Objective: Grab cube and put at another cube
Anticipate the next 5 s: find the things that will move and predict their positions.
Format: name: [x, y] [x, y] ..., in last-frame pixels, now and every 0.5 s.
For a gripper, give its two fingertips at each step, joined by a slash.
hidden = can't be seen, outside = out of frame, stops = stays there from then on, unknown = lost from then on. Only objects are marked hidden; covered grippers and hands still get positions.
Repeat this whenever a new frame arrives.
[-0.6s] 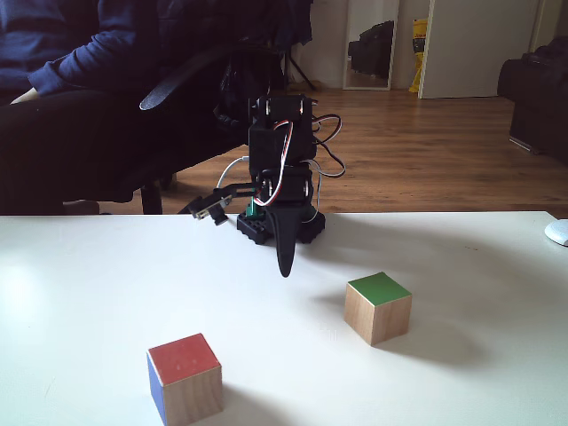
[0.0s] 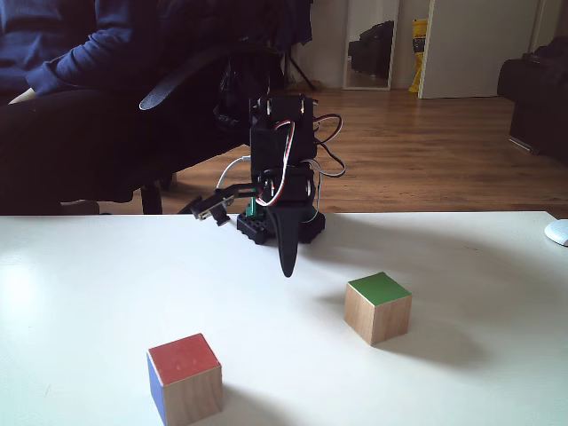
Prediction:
green-topped wooden cube: [378, 307] [378, 307] [378, 307] [379, 308] [361, 299] [330, 282] [230, 314] [222, 316] [200, 323] [178, 330] [177, 332]
red and blue wooden cube: [185, 380] [185, 380] [185, 380] [185, 380] [185, 380] [185, 380] [185, 380] [173, 384] stops
black robot gripper: [288, 276]/[287, 270] [337, 272]/[320, 267] [379, 276]/[348, 269] [394, 313]/[356, 289] [375, 316]/[344, 287] [333, 296]/[319, 271] [218, 331]/[237, 295] [209, 336]/[230, 299] [182, 345]/[211, 304] [155, 354]/[193, 308] [154, 354]/[192, 308]

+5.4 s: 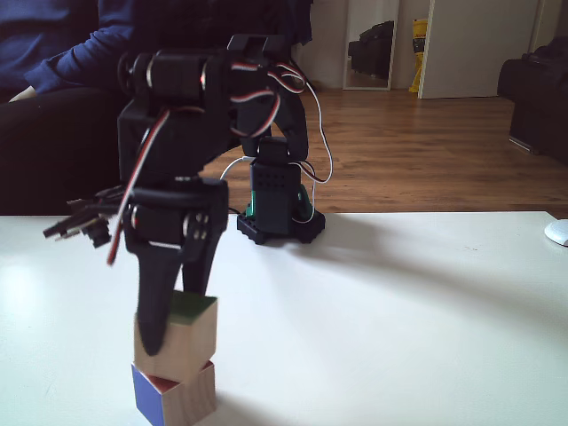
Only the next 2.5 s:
black robot gripper: [152, 355]/[192, 306] [151, 348]/[201, 300] [308, 244]/[302, 228] [304, 255]/[300, 242] [300, 265]/[297, 256] [297, 273]/[296, 267]

